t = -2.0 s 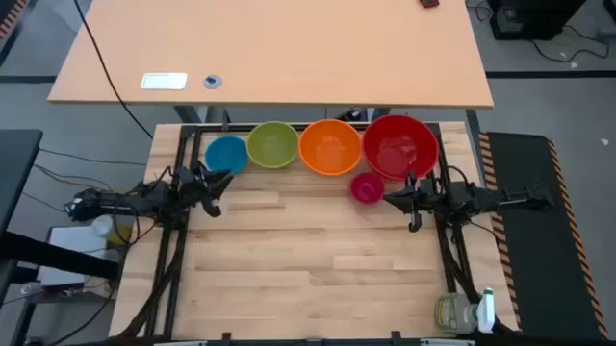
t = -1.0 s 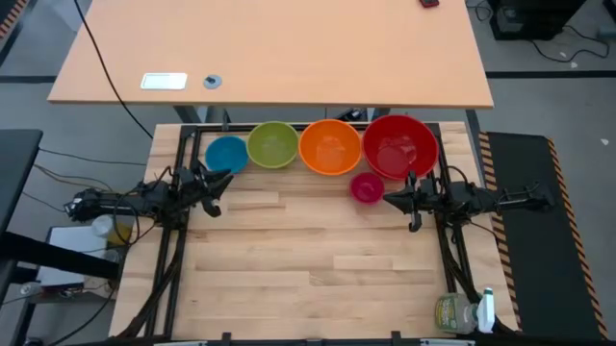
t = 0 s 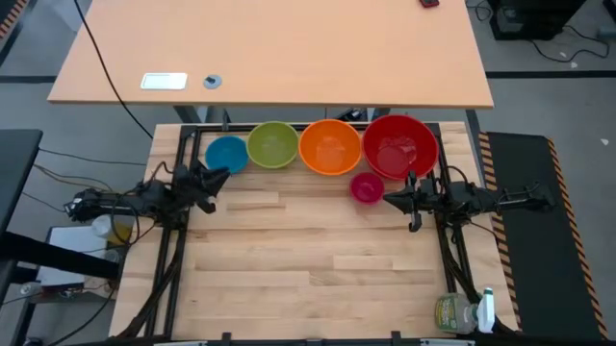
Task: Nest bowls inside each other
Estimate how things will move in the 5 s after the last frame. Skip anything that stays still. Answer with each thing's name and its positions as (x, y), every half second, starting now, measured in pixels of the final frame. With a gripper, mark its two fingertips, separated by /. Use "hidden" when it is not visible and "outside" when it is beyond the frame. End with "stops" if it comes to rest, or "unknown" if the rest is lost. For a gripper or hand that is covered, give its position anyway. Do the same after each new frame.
orange bowl: (330, 147) (330, 147) (330, 147) (330, 147) (330, 147) (330, 147) (330, 148) (329, 150) (339, 129) (371, 134) (398, 144)
robot's left gripper: (228, 168)/(229, 173) (222, 164)/(221, 167) (217, 156)/(214, 157) (232, 134)/(232, 135) (244, 131)/(247, 132) (249, 138)/(253, 141) stops
robot's right gripper: (383, 197)/(383, 197) (386, 178)/(387, 178) (404, 150)/(404, 150) (381, 109)/(381, 109) (337, 144)/(337, 144) (332, 182)/(334, 170) (333, 182)/(333, 175) (332, 179)/(332, 178) (334, 163)/(334, 162) (377, 143)/(378, 142) (380, 168)/(381, 167)

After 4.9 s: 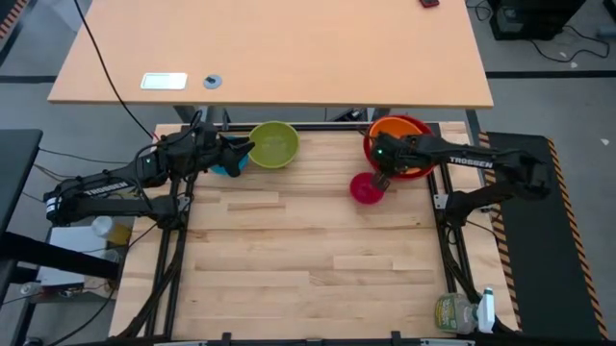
green bowl: (272, 144) (272, 144) (272, 144) (275, 145) (278, 146) (282, 147) (309, 160) (322, 165) (324, 172) (326, 177) (331, 171)
blue bowl: (226, 155) (226, 155) hidden hidden hidden (212, 158) stops
robot's left gripper: (249, 138)/(254, 143) (250, 139)/(255, 144) (261, 159)/(266, 164) (274, 165)/(279, 172) (277, 164)/(281, 173) (279, 173)/(279, 174) (303, 183)/(303, 183) (304, 188)/(304, 188) (305, 193)/(305, 193) (306, 192)/(304, 193) (319, 182)/(311, 194)
robot's right gripper: (381, 167)/(382, 167) (380, 173)/(384, 168) (375, 158)/(381, 149) (350, 148)/(356, 137) (349, 156)/(354, 144) (352, 163)/(354, 151) (345, 179)/(344, 167) (350, 180)/(348, 169) (347, 189)/(343, 179) (348, 195)/(346, 192) (347, 192)/(347, 191)

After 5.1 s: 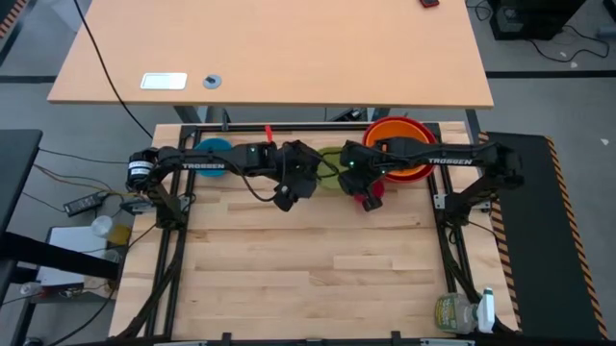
green bowl: (332, 169) (376, 140) (397, 143) (398, 149) stops
blue bowl: (212, 158) (212, 158) (212, 158) (212, 158) (212, 158) (215, 157) (217, 157) (246, 157) (303, 177) (316, 181) (316, 175)
robot's left gripper: (320, 180)/(311, 195) (314, 161)/(314, 179) (298, 156)/(304, 170) (272, 160)/(280, 174) (250, 162)/(260, 173) (228, 164)/(238, 174) (225, 170)/(228, 173) (254, 171)/(254, 171) (287, 192)/(287, 192) (302, 195)/(301, 195) (308, 190)/(305, 195)
robot's right gripper: (348, 190)/(347, 188) (371, 153)/(372, 152) (388, 163)/(389, 161) (387, 171)/(390, 165) (380, 156)/(390, 142) (364, 145)/(374, 130) (356, 149)/(363, 134) (349, 149)/(357, 138) (334, 177)/(333, 163) (330, 198)/(325, 185) (328, 196)/(328, 194)

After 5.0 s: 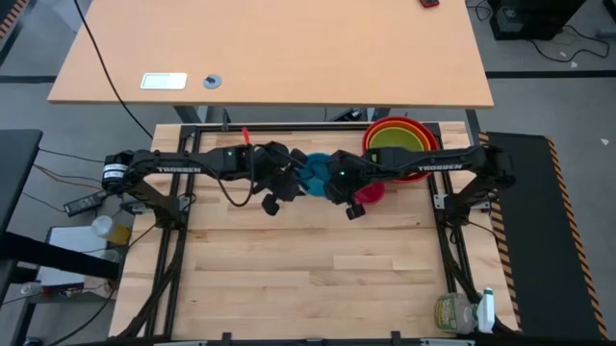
blue bowl: (316, 175) (352, 161) (389, 147) (397, 148) stops
small pink bowl: (367, 188) (367, 188) (367, 188) (367, 188) (367, 188) (367, 188) (367, 186) (363, 189) (352, 193) (358, 156) (381, 136)
robot's left gripper: (308, 190)/(305, 195) (309, 167)/(308, 184) (296, 168)/(301, 179) (295, 178)/(299, 188) (297, 179)/(301, 189) (295, 177)/(298, 187) (284, 180)/(286, 191) (284, 178)/(288, 189) (278, 187)/(280, 198) (273, 187)/(275, 198) (270, 182)/(273, 191)
robot's right gripper: (328, 196)/(328, 194) (347, 176)/(346, 175) (380, 155)/(381, 154) (382, 168)/(384, 165) (378, 159)/(385, 148) (351, 204)/(353, 192) (365, 205)/(367, 196) (363, 204)/(363, 204) (352, 210)/(352, 210) (333, 176)/(333, 176) (381, 142)/(382, 141)

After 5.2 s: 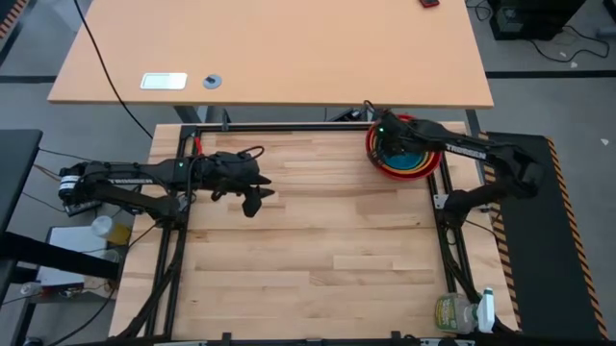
robot's left gripper: (271, 182)/(274, 191) (264, 181)/(268, 188) (239, 165)/(243, 173) (234, 155)/(237, 159) (240, 157)/(240, 159) (240, 160)/(241, 162) (234, 158)/(235, 158) (235, 163)/(237, 162) stops
robot's right gripper: (384, 147)/(385, 146) (380, 162)/(383, 160) (379, 149)/(389, 145) (388, 138)/(395, 134) (395, 147)/(399, 144) (409, 156)/(411, 153) (404, 162)/(405, 159) (390, 167)/(390, 165) (393, 159)/(395, 156) stops

